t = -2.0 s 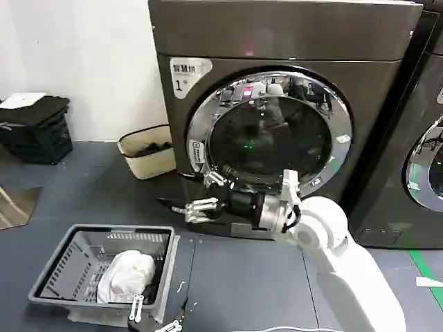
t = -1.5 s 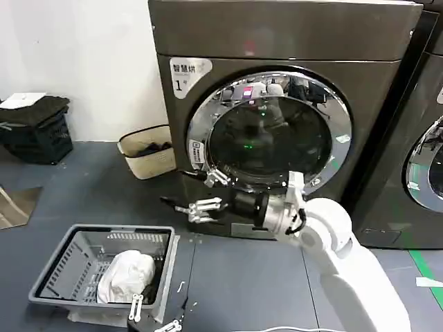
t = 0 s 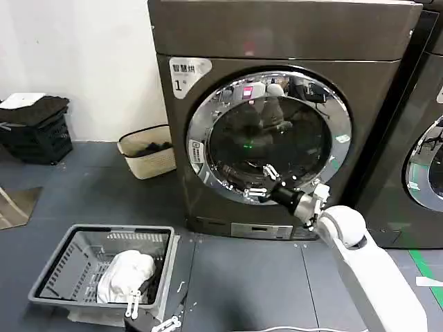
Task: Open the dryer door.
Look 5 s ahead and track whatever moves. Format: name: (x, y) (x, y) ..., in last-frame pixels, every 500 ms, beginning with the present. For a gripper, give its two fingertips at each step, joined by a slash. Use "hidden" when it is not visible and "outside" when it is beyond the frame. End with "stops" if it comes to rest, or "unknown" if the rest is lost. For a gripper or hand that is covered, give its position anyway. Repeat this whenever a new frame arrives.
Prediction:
round chrome-rimmed glass dryer door: (269, 137) (269, 137) (269, 137) (269, 137) (269, 137) (269, 137) (269, 137) (269, 137) (269, 138) (269, 140) (268, 148)
left gripper: (149, 281)/(186, 294) (149, 281)/(186, 294) (149, 281)/(186, 294) (149, 279)/(186, 293) (150, 278)/(187, 292) (150, 277)/(187, 291) (151, 277)/(187, 291) (151, 277)/(187, 290) (152, 275)/(186, 290) (152, 272)/(184, 288) (147, 263)/(179, 282)
right gripper: (248, 163)/(228, 185) (242, 158)/(222, 180) (237, 155)/(216, 174) (231, 153)/(212, 171) (226, 151)/(207, 167) (220, 150)/(203, 164) (215, 149)/(198, 164) (211, 149)/(193, 164) (208, 150)/(190, 167) (206, 153)/(189, 174) (204, 165)/(196, 194)

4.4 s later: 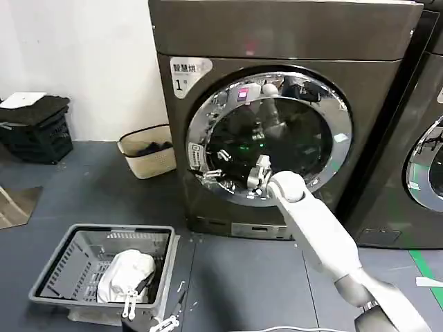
round chrome-rimmed glass dryer door: (269, 139) (268, 146) (268, 153) (268, 160) (269, 165) (274, 169) (276, 170) (279, 172) (283, 176) (288, 180) (305, 189)
left gripper: (153, 274)/(186, 290) (148, 265)/(180, 283) (144, 256)/(174, 276) (139, 248)/(169, 269) (132, 230)/(161, 252) (134, 204)/(162, 221) (137, 186)/(166, 199) (156, 175)/(181, 194) (188, 174)/(210, 197) (220, 172)/(240, 199) (253, 174)/(272, 204)
right gripper: (206, 150)/(188, 169) (204, 163)/(194, 190) (203, 175)/(201, 210) (201, 187)/(208, 230) (205, 194)/(212, 241) (218, 199)/(228, 241) (242, 205)/(249, 242) (265, 206)/(271, 243) outside outside outside

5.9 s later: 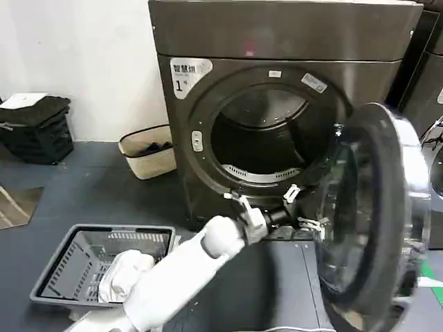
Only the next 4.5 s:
round chrome-rimmed glass dryer door: (374, 219) (401, 210) (422, 203) stops
left gripper: (318, 186)/(338, 217) (336, 187)/(354, 218) (345, 187)/(361, 217) (332, 188)/(349, 217) (346, 198)/(367, 228) (291, 196)/(315, 221) (225, 207)/(254, 224) (159, 218)/(193, 228) (123, 229)/(157, 233) (108, 241)/(142, 240)

